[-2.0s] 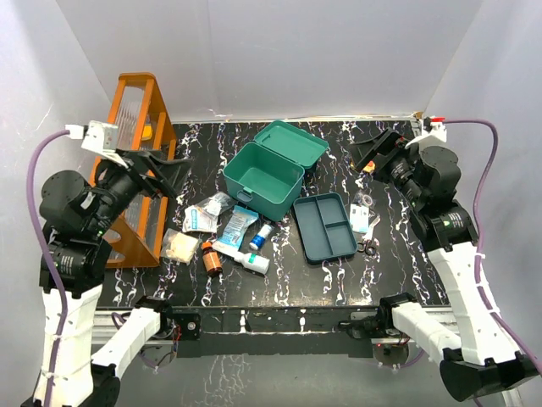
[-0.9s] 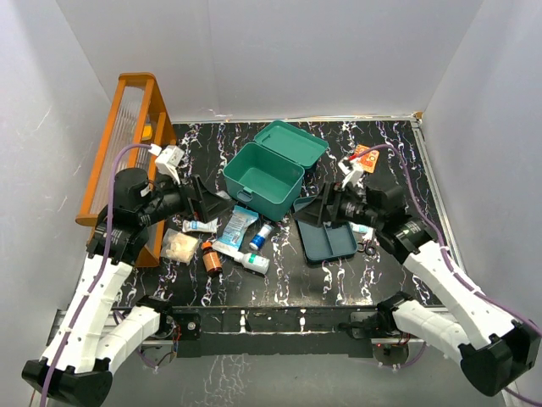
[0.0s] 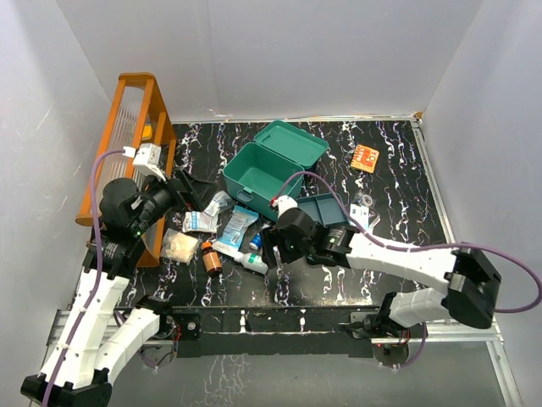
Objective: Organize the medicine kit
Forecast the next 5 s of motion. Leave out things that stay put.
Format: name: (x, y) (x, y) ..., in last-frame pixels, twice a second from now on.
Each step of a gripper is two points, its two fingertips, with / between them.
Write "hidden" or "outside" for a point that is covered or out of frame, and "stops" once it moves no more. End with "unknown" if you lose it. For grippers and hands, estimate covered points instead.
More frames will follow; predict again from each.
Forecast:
white plastic bottle: (252, 262) (252, 262) (252, 262) (257, 257) (266, 244) (268, 238) (269, 231) (270, 236) (268, 245) stops
robot's left gripper: (195, 182)/(220, 183) (199, 164)/(224, 168) (193, 154)/(220, 157) (201, 152)/(225, 155) (209, 175)/(233, 184) (237, 176)/(253, 200) (260, 197)/(256, 234) (276, 213)/(273, 251) (272, 223)/(268, 257) (272, 229)/(267, 257) (271, 237)/(267, 256)
robot's right gripper: (263, 258)/(284, 248) (258, 274)/(273, 256) (258, 271)/(266, 257) (261, 268)/(267, 257) (274, 251)/(281, 243) (272, 247)/(279, 246) (271, 236)/(276, 240) (270, 238)/(275, 244) (266, 246)/(272, 252) stops

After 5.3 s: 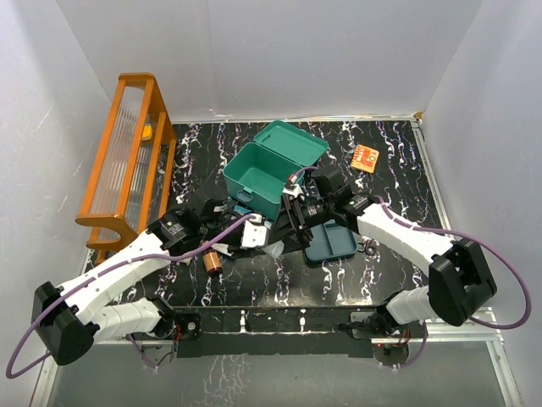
white plastic bottle: (268, 242) (263, 219) (264, 170) (254, 174) hidden hidden hidden hidden (248, 176) hidden hidden
robot's left gripper: (269, 233)/(266, 252) (259, 212)/(266, 227) (254, 171)/(268, 178) (246, 168)/(259, 172) (243, 171)/(256, 176) (240, 174)/(252, 179) (239, 170)/(251, 175) (235, 168)/(251, 175) (238, 160)/(252, 165) (237, 163)/(249, 166) (237, 173)/(247, 176)
robot's right gripper: (265, 241)/(275, 251) (278, 213)/(290, 223) (301, 179)/(316, 186) (308, 178)/(325, 186) (310, 183)/(328, 190) (310, 183)/(328, 190) (310, 184)/(329, 191) (312, 182)/(331, 190) (313, 186)/(331, 193) stops

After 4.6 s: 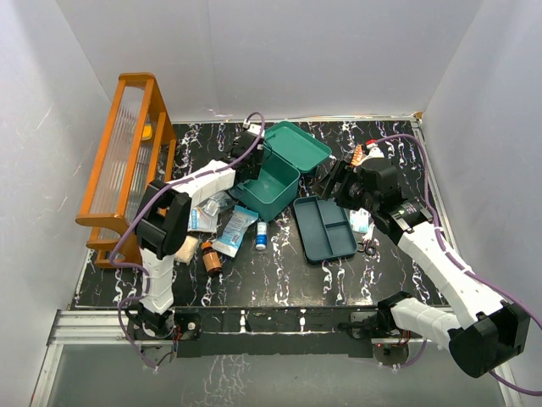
brown bottle with orange cap: (211, 259) (211, 259) (211, 259) (211, 259) (211, 259) (211, 259) (211, 259) (211, 259) hidden hidden (238, 236)
robot's left gripper: (237, 167)/(249, 170) (239, 170)/(248, 173) (241, 165)/(249, 167) (236, 143)/(256, 148) (222, 123)/(255, 130) (190, 111)/(228, 117) (183, 112)/(222, 116) (185, 112)/(223, 117) (192, 116)/(229, 122) (191, 115)/(229, 121) (193, 121)/(230, 131)
robot's right gripper: (313, 187)/(333, 194) (314, 187)/(334, 193) (315, 187)/(335, 193) (313, 187)/(332, 192) (273, 217)/(293, 217) (215, 254)/(238, 244) (206, 270)/(225, 259) (209, 270)/(226, 260) (210, 271)/(225, 260) (221, 270)/(231, 260) (242, 249)/(251, 240)

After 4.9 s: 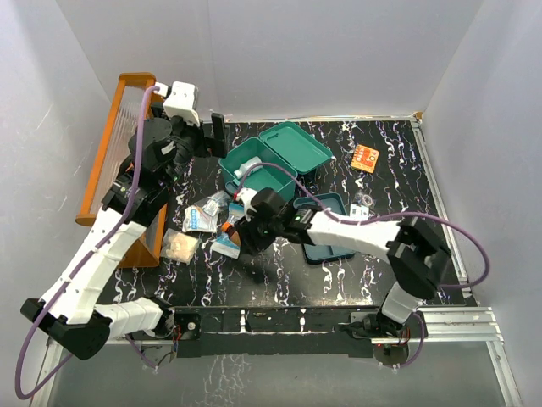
brown bottle with orange cap: (235, 237) (251, 229) (267, 222) (269, 228) (268, 233) (267, 235) (267, 236) (267, 236) (268, 240) hidden hidden
robot's left gripper: (191, 119)/(229, 126) (208, 150)/(235, 175) (228, 180)/(241, 213) (260, 213)/(258, 247) (270, 221)/(263, 251) (275, 232)/(269, 250) (275, 231)/(268, 250) (273, 232)/(268, 246) (268, 231)/(266, 246) (257, 226)/(265, 239) (254, 203)/(268, 211)
robot's right gripper: (241, 251)/(251, 242) (258, 236)/(267, 230) (270, 234)/(278, 230) (272, 241)/(279, 238) (272, 247)/(278, 244) (273, 251)/(279, 249) (273, 252)/(278, 251) (271, 252)/(277, 250) (273, 234)/(284, 231) (283, 194)/(301, 199) (306, 186)/(324, 195)

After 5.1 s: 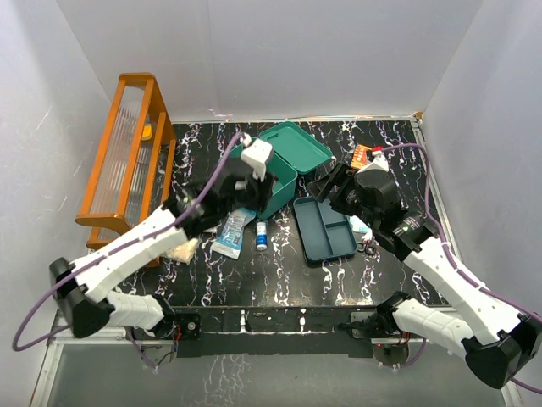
brown bottle with orange cap: hidden (258, 168) (252, 167) (250, 169) (252, 172) (253, 175) (252, 177) (252, 176) (253, 176) (253, 176) hidden
robot's left gripper: (256, 185)/(270, 192) (256, 163)/(268, 167) (247, 163)/(258, 168) (249, 165)/(259, 172) (249, 166)/(258, 173) (249, 172)/(259, 178) (247, 170)/(258, 179) (245, 166)/(257, 175) (246, 152)/(260, 161) (252, 171)/(259, 176) (269, 192)/(274, 197)
robot's right gripper: (309, 185)/(328, 194) (313, 183)/(334, 189) (312, 185)/(334, 190) (310, 187)/(332, 191) (307, 189)/(328, 193) (308, 188)/(328, 193) (305, 190)/(325, 195) (304, 190)/(324, 195) (303, 190)/(323, 196) stops

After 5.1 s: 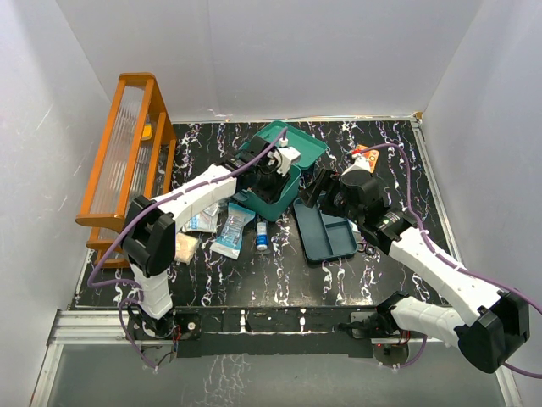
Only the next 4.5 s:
robot's left gripper: (273, 196)/(278, 201) (278, 194)/(284, 199) (275, 195)/(280, 197) (268, 184)/(272, 186) (261, 182)/(267, 185) (260, 165)/(270, 168) (219, 159)/(243, 163) (180, 140)/(212, 143) (182, 139)/(214, 141) (184, 139)/(218, 142)
robot's right gripper: (300, 193)/(320, 199) (305, 190)/(324, 197) (305, 190)/(325, 196) (306, 191)/(326, 197) (307, 190)/(328, 196) (306, 191)/(325, 197) (281, 202)/(299, 205) (237, 232)/(257, 231) (234, 233)/(249, 234) (237, 230)/(242, 231)

